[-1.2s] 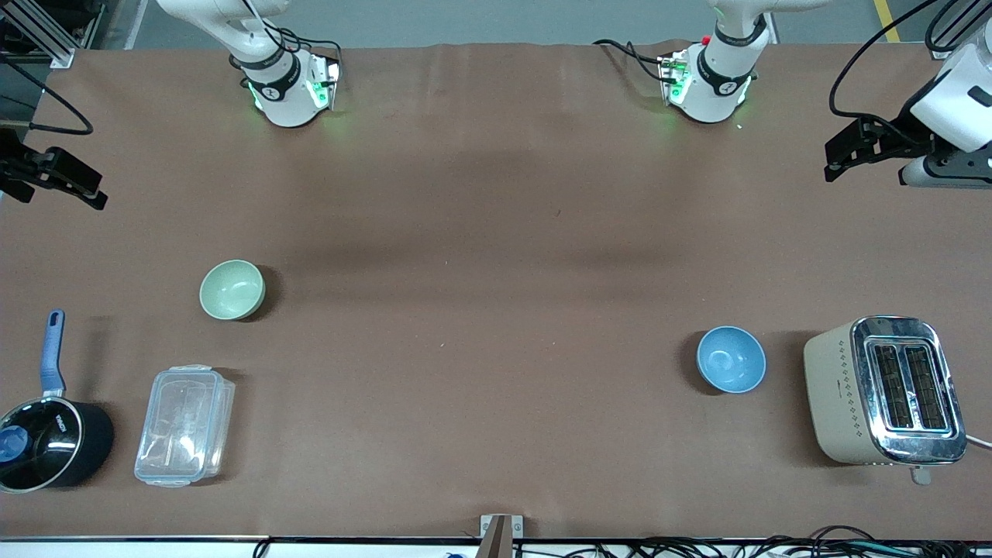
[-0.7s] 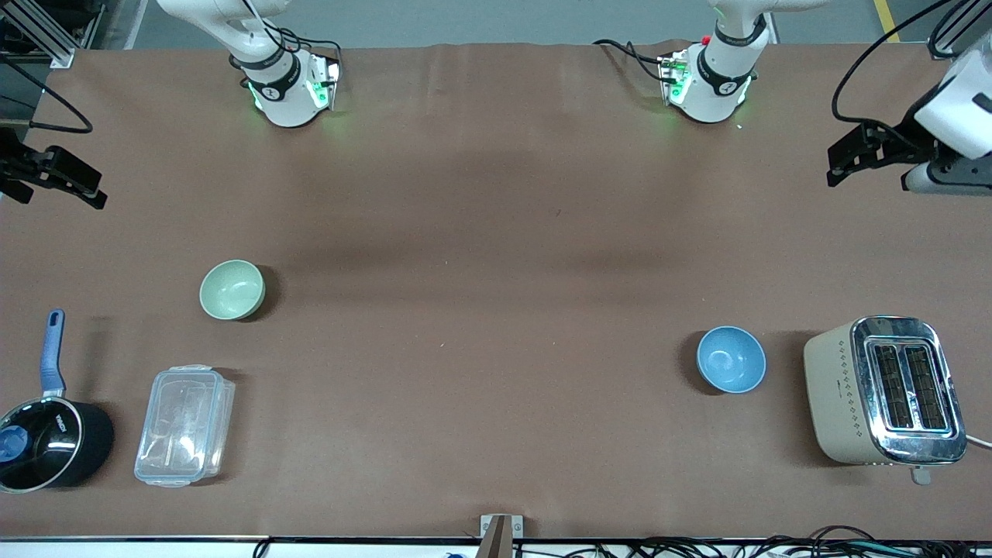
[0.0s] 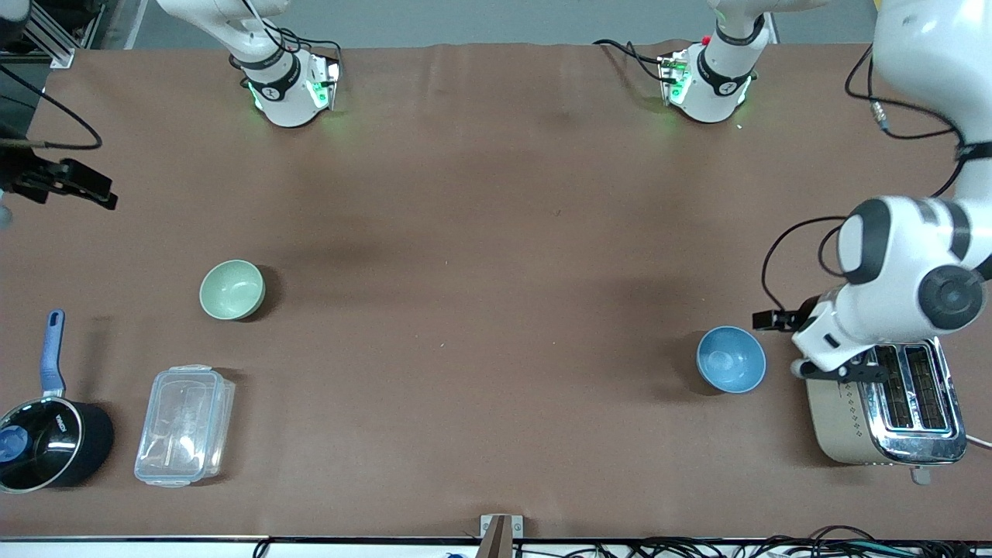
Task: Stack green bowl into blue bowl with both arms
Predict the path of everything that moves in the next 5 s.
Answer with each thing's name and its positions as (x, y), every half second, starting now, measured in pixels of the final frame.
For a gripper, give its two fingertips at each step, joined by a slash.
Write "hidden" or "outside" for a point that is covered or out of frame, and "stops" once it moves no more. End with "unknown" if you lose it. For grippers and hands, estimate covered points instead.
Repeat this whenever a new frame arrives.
green bowl: (233, 290) (233, 290) (233, 290) (232, 290) (229, 288) (243, 287) (340, 285) (436, 284) (479, 280) stops
blue bowl: (730, 360) (699, 352) (668, 345) (635, 337) (549, 311) (477, 290) stops
robot's left gripper: (760, 326)/(809, 328) (749, 347)/(784, 348) (753, 356)/(758, 356) (661, 341)/(663, 342) (530, 292)/(532, 292) (498, 292)/(511, 293) (571, 321)/(622, 319) (788, 286)/(857, 293) (805, 266)/(874, 275) (816, 251)/(886, 260) (829, 232)/(899, 240)
robot's right gripper: (49, 198)/(112, 204) (133, 261)/(182, 264) (159, 287)/(202, 289) (181, 299)/(220, 301) (201, 290)/(219, 291) (190, 285)/(192, 285) (267, 282)/(269, 283) (406, 270)/(407, 271) (449, 264)/(451, 265) stops

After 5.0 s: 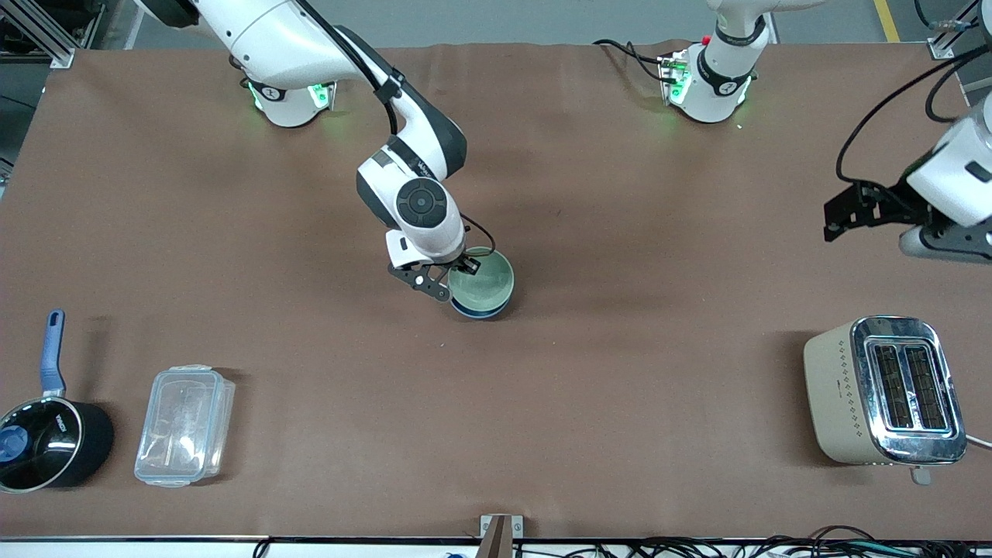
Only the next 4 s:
robot's left gripper: (830, 237)/(900, 244) (811, 181)/(881, 189) (812, 179)/(881, 187) (811, 179)/(880, 187) (811, 181)/(882, 189) (812, 183)/(883, 190) (807, 180)/(876, 188) stops
robot's right gripper: (452, 265)/(454, 266) (451, 271)/(453, 272) (451, 270)/(452, 271) (446, 266)/(460, 274) (321, 268)/(367, 287) (104, 243)/(166, 256) outside/(55, 206) outside/(65, 207) outside/(68, 207)

